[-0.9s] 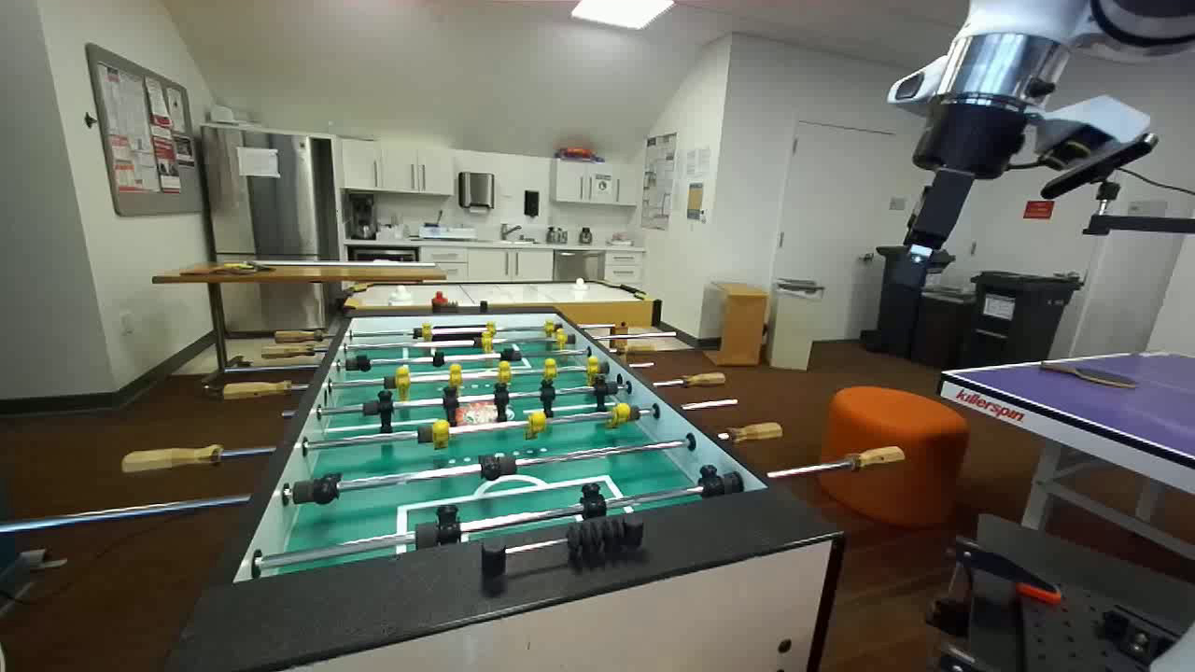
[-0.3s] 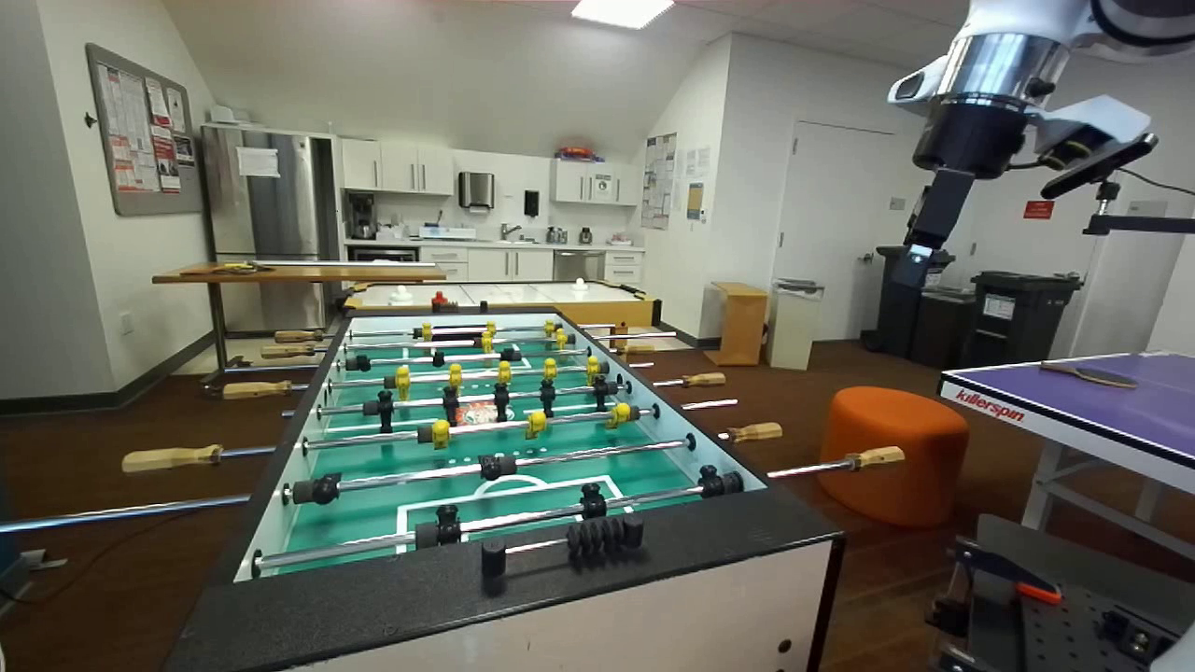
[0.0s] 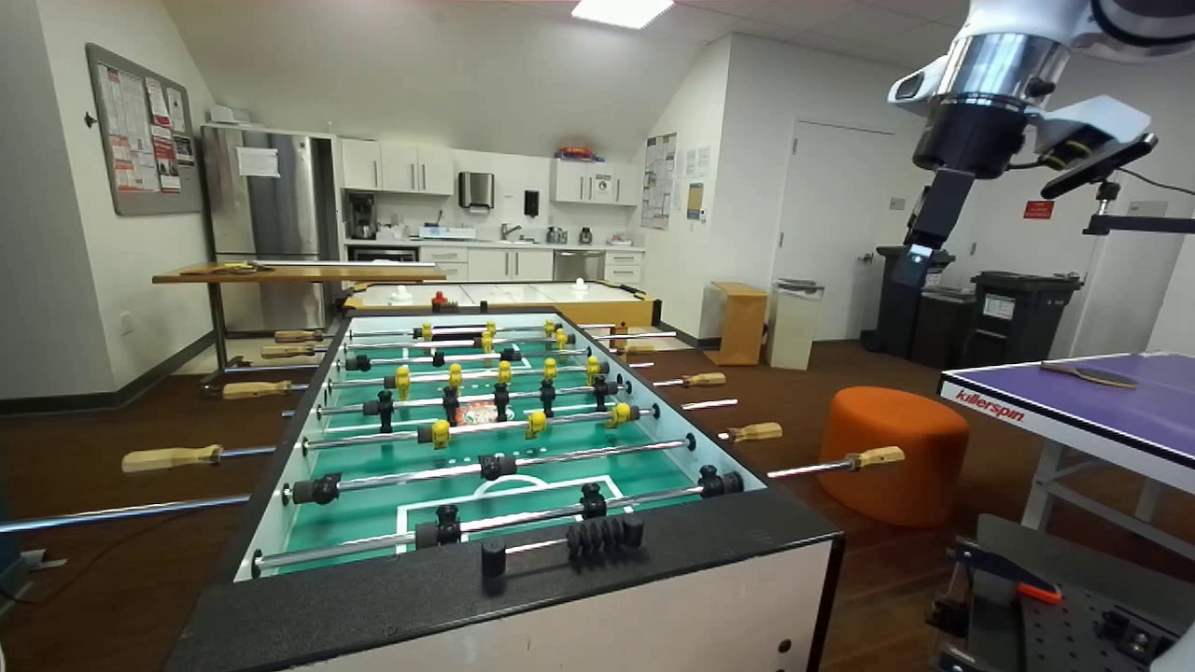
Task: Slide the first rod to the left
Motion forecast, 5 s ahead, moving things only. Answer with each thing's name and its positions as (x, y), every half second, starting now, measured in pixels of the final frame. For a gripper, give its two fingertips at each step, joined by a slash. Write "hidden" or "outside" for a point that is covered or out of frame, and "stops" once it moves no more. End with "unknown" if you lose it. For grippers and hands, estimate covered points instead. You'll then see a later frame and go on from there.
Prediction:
gripper: (897, 281)/(902, 286) (898, 281)/(901, 284) (923, 258)/(897, 244) (892, 283)/(847, 269) (885, 305)/(836, 292) (905, 328)/(851, 308) (915, 368)/(866, 342) (898, 418)/(857, 392) (900, 451)/(861, 425) (902, 457)/(863, 431) (912, 470)/(872, 445)

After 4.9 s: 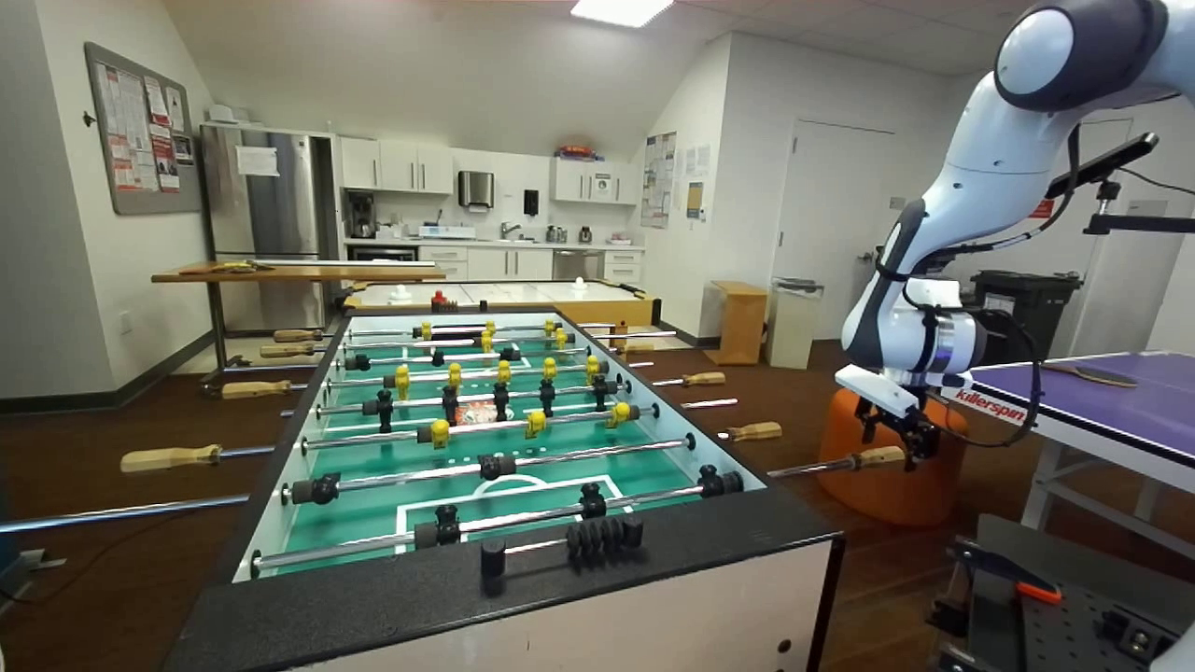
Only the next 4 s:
foosball rod with wooden handle: (573, 510) (573, 510) (573, 510) (550, 514) (508, 520) (468, 527) (452, 529) (437, 532) (426, 534)
gripper: (910, 468)/(870, 442) (905, 471)/(877, 453) (894, 466)/(878, 455) (887, 466)/(870, 455) (870, 469)/(853, 458) (842, 474)/(826, 463) (821, 478)/(805, 465) (805, 478)/(777, 454) (801, 456)/(764, 424)

